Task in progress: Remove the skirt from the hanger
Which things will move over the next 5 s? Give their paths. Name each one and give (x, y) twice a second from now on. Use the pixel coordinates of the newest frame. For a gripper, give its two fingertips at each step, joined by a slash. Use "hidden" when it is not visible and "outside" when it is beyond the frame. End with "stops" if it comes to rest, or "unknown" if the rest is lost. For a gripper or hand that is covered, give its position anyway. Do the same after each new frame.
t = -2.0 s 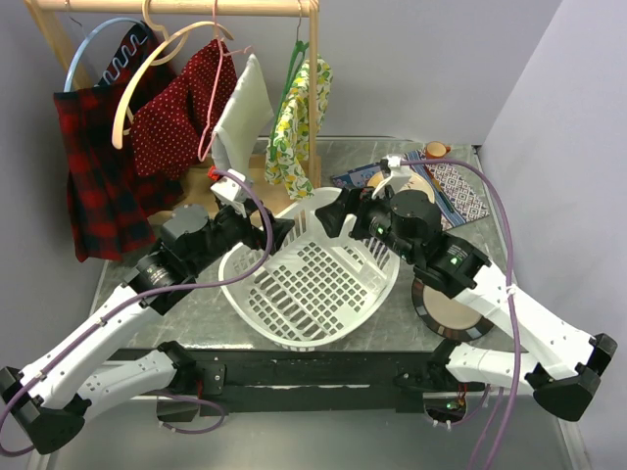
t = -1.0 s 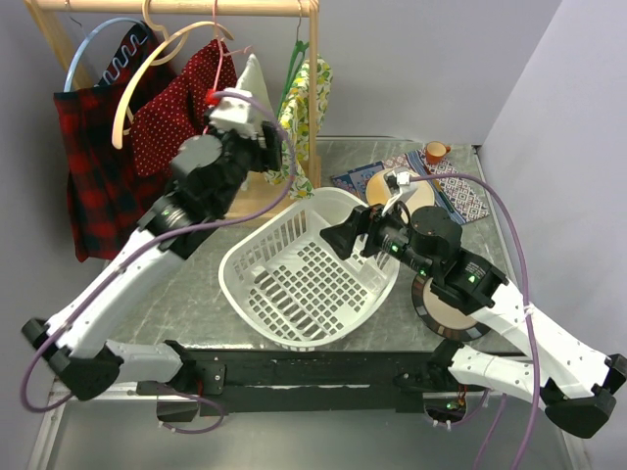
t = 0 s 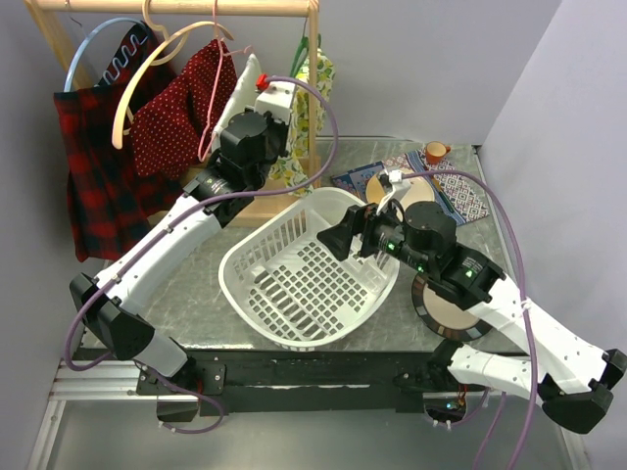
lemon print skirt: (302, 122) (302, 110) (281, 106) (263, 121) (260, 139) (259, 162) (259, 175) (299, 178) (376, 282) (344, 275) (303, 231)
green hanger: (298, 80) (296, 71) (275, 65) (248, 72) (243, 90) (244, 106) (227, 114) (189, 117) (173, 113) (196, 104) (212, 102)
robot's left gripper: (279, 119)/(280, 119) (274, 109)/(275, 109) (256, 109)/(257, 109) (229, 128)/(230, 128) (219, 154)/(219, 155) (220, 169)/(221, 169) (194, 184)/(195, 184) (167, 185)/(168, 185) (151, 182)/(151, 183) (173, 168)/(173, 168) (190, 164)/(190, 165)
robot's right gripper: (319, 233)/(348, 222) (321, 231)/(349, 220) (322, 234)/(350, 220) (312, 221)/(339, 204) (263, 226)/(290, 208) (226, 224)/(249, 211) (275, 232)/(275, 232) (388, 223)/(388, 223) (387, 219)/(387, 219) (328, 202)/(328, 202) (312, 143)/(312, 143)

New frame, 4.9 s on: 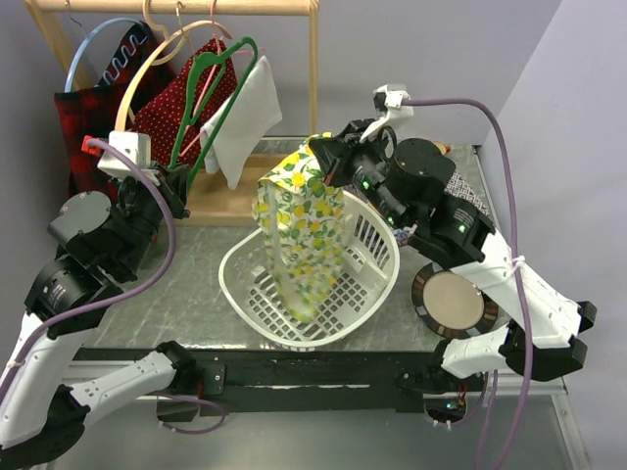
lemon print skirt: (302, 227) (312, 255) (313, 270) stops
green hanger: (208, 102) (247, 97) (276, 85) (284, 79) (294, 69) (283, 84) stops
white skirt: (241, 120) (244, 120) (245, 120) (246, 120) (246, 120) (243, 120) (242, 118) (240, 116) (230, 112) (229, 106) (213, 127)
pink wire hanger: (218, 82) (220, 83) (221, 83) (221, 83) (221, 83) (221, 83) (222, 83) (216, 82) (211, 80) (203, 77) (186, 101)
robot's left gripper: (189, 165)/(189, 165) (225, 152)/(225, 152) (251, 121)/(251, 121) (262, 117)/(263, 117) (229, 119)/(271, 129) (186, 115)/(225, 119) (206, 118)/(222, 120) (211, 114)/(212, 114) (209, 108)/(209, 108) (203, 99)/(203, 99) (183, 131)/(183, 131)
robot's right gripper: (312, 141)/(312, 141) (307, 247)/(332, 241) (326, 237)/(358, 227) (322, 244)/(352, 231) (318, 249)/(346, 235) (314, 251)/(340, 236) (311, 258)/(336, 242) (305, 258)/(331, 243) (305, 255)/(331, 240) (311, 251)/(338, 236) (308, 243)/(335, 227)

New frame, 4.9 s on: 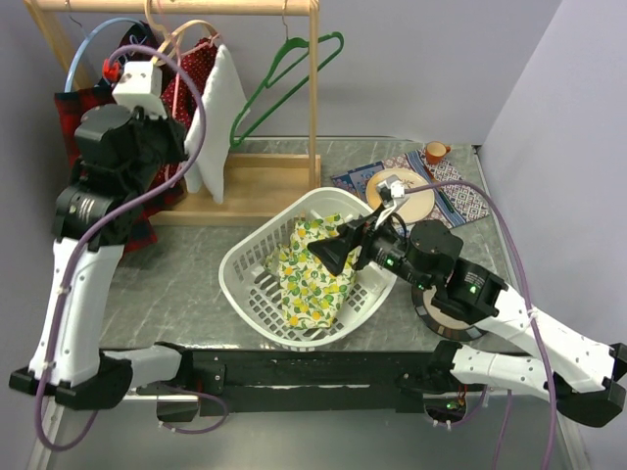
white skirt: (215, 121) (203, 166) (201, 193) (200, 194) (226, 206) (235, 234) (302, 270) (326, 288) (313, 291) (308, 292) (308, 292)
pink wire hanger: (188, 96) (167, 138) (159, 164) (160, 164) (175, 170) (172, 157) (168, 137) (177, 120) (200, 99) (219, 80) (231, 75)
robot's left gripper: (184, 127)/(184, 127) (164, 179)/(164, 179) (156, 208)/(156, 208) (159, 209)/(159, 209) (166, 210)/(166, 210) (163, 198)/(164, 198) (161, 185)/(161, 185) (174, 171)/(174, 170) (200, 144)/(201, 144) (212, 108)/(213, 108) (226, 109)/(235, 110)
robot's right gripper: (309, 243)/(336, 227) (257, 242)/(283, 223) (177, 269)/(207, 241) (190, 243)/(190, 243) (240, 248)/(240, 248) (304, 259)/(304, 259) (329, 251)/(329, 251) (310, 257)/(315, 255) (290, 274)/(323, 255) (311, 272)/(342, 252) (310, 274)/(339, 252)

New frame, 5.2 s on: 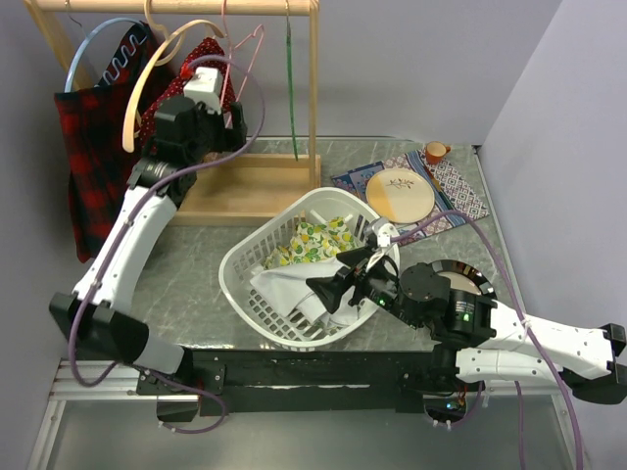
robot's left gripper: (211, 122)/(246, 127) (149, 123)/(195, 123) (110, 102)/(150, 97) (142, 99)/(150, 99) (142, 92)/(150, 92) (140, 87)/(147, 87) (137, 83)/(145, 83) (137, 80)/(145, 81) (132, 73)/(141, 74) (128, 72)/(147, 75) (117, 63)/(159, 66)
robot's right gripper: (307, 278)/(336, 255) (303, 286)/(329, 261) (307, 283)/(335, 258) (308, 280)/(336, 254) (308, 279)/(336, 253) (315, 276)/(343, 251) stops

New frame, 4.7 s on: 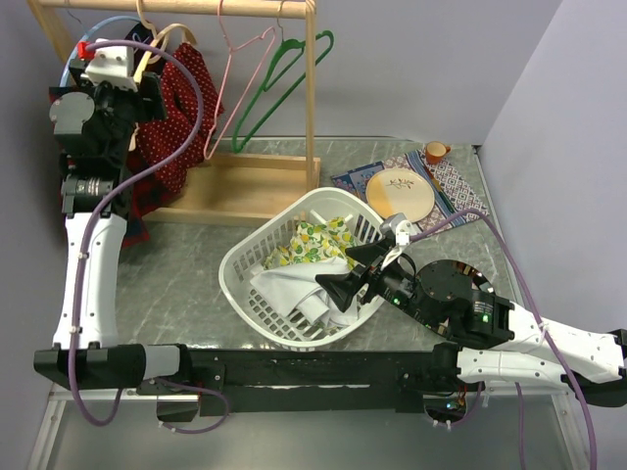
red polka dot skirt: (177, 117) (184, 111) (185, 110) (196, 99) (192, 112) (185, 135) (176, 187) (186, 211) (194, 215) (219, 198) (250, 215)
cream curved hanger: (157, 70) (161, 69) (161, 69) (160, 59) (156, 69) (152, 90) (136, 152) (146, 180) (155, 190) (153, 170) (145, 165)
robot's left gripper: (117, 70)/(159, 77) (125, 70)/(164, 70) (148, 90)/(156, 89) (154, 84)/(161, 85) (145, 79)/(153, 80) (136, 114)/(144, 114) (123, 179)/(132, 178) (131, 212)/(139, 212) (137, 218)/(145, 217) (129, 215)/(137, 214) (121, 210)/(127, 209)
robot's right gripper: (317, 274)/(345, 249) (320, 274)/(347, 249) (320, 274)/(348, 249) (320, 274)/(347, 249) (320, 274)/(347, 249) (317, 278)/(343, 253) (267, 269)/(295, 240) (177, 265)/(202, 230) (185, 254)/(185, 254) (264, 229)/(264, 229) (325, 206)/(325, 206)

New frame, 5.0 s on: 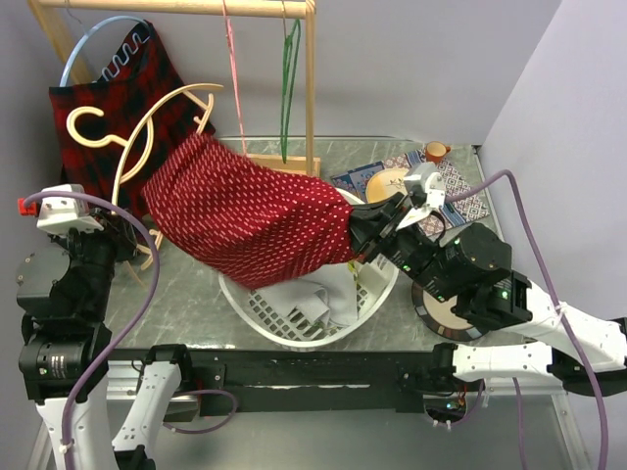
red polka dot skirt: (251, 215) (344, 246) (343, 256) (314, 255) stops
cream curved hanger: (145, 165) (138, 163) (133, 160) (133, 152) (136, 129) (151, 97) (166, 78) (176, 66) (174, 63) (168, 69) (168, 72)
robot's left gripper: (121, 210)/(127, 209) (112, 207)/(119, 206) (113, 202)/(119, 201) (110, 185)/(117, 184) (110, 159)/(117, 158) (113, 120)/(120, 121) (128, 92)/(134, 94) (143, 81)/(149, 83) (126, 85)/(173, 99) (75, 82)/(128, 80) (28, 102)/(72, 85)
robot's right gripper: (327, 206)/(327, 206) (351, 196)/(351, 196) (305, 192)/(305, 192) (285, 243)/(285, 243) (287, 268)/(317, 257) (307, 257)/(333, 244) (312, 253)/(337, 238) (312, 252)/(337, 238) (312, 254)/(335, 240) (316, 257)/(337, 242) (316, 260)/(337, 244)

